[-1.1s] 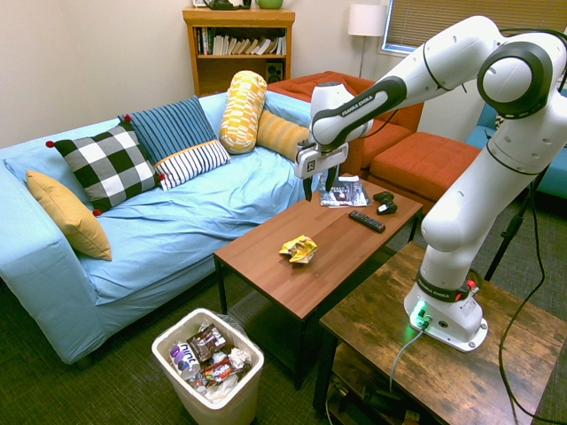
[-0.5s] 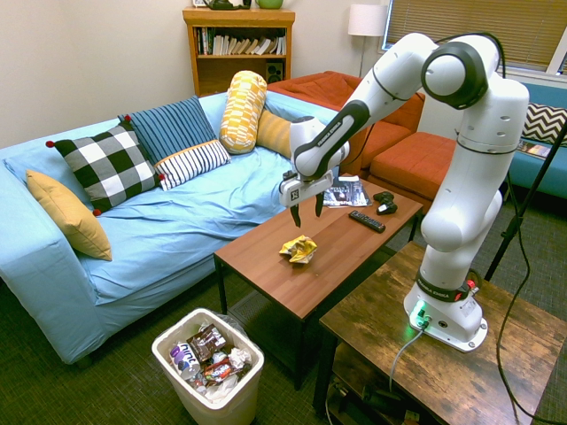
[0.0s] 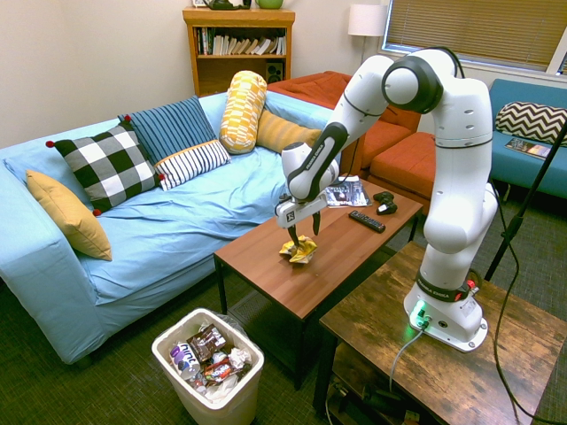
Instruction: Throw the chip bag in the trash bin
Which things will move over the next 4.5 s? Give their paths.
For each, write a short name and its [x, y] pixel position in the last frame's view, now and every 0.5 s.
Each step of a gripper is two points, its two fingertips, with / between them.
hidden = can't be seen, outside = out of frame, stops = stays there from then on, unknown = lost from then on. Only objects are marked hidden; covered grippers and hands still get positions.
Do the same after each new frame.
yellow chip bag: [299, 250] [298, 250] [298, 251] [297, 249] [293, 247] [268, 243] [236, 261] [215, 306] [214, 329] [217, 333]
robot gripper: [297, 246]/[316, 235] [296, 255]/[315, 244] [296, 258]/[315, 245] [298, 255]/[310, 246] [298, 251]/[305, 245] [275, 248]/[280, 243] [242, 267]/[246, 261] [218, 311]/[222, 305] [210, 335]/[220, 321] [208, 340]/[223, 318]

